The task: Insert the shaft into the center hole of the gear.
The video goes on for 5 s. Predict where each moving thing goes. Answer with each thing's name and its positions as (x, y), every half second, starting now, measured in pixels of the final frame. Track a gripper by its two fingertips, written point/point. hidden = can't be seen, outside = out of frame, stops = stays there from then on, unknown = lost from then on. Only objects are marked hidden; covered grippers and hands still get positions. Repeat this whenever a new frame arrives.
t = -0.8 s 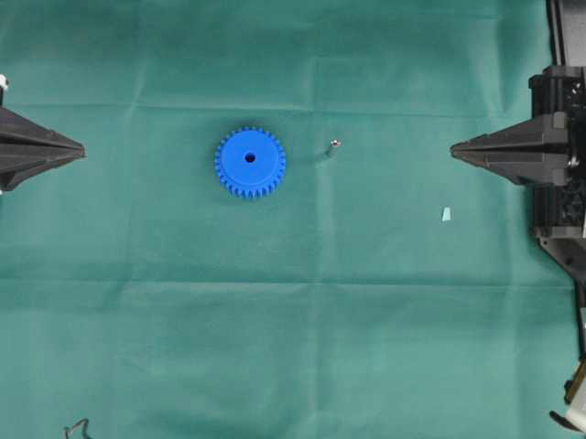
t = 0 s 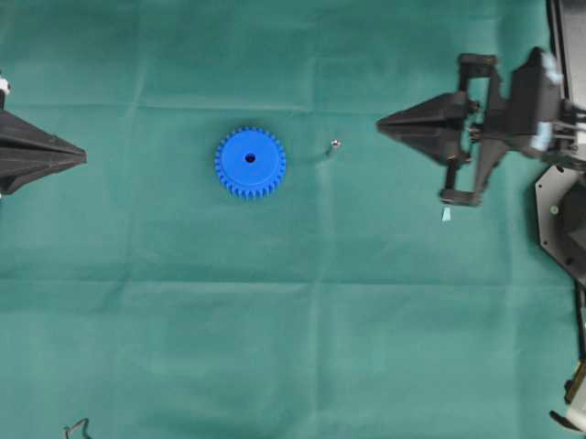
small metal shaft: (333, 147) (333, 147) (333, 147) (333, 147) (329, 138) (297, 137) (269, 143) (257, 146) (251, 148) (250, 147) (246, 149)
robot's right gripper: (379, 133)/(381, 116) (329, 156)/(341, 114) (326, 158)/(339, 121) (330, 145)/(334, 136) (328, 137)/(331, 127) (308, 133)/(311, 123) (260, 143)/(263, 133) (257, 146)/(259, 136) (249, 149)/(252, 140) (248, 147)/(251, 137) (243, 149)/(246, 140)

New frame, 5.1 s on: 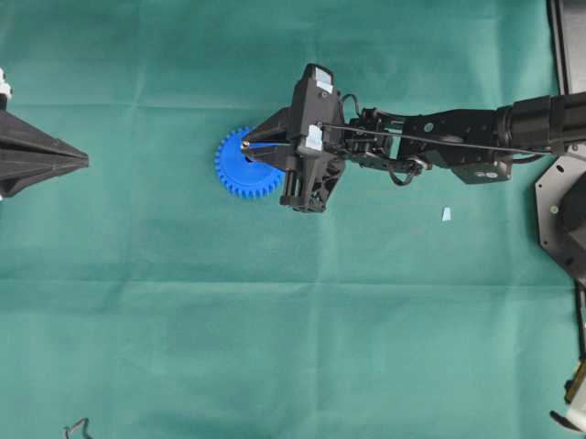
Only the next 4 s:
robot's right gripper: (242, 149)/(245, 139) (238, 145)/(240, 135) (241, 147)/(244, 137) (239, 147)/(242, 137) (238, 152)/(241, 142) (238, 152)/(241, 142) (243, 160)/(245, 151) (243, 163)/(246, 153) (235, 178)/(247, 131)

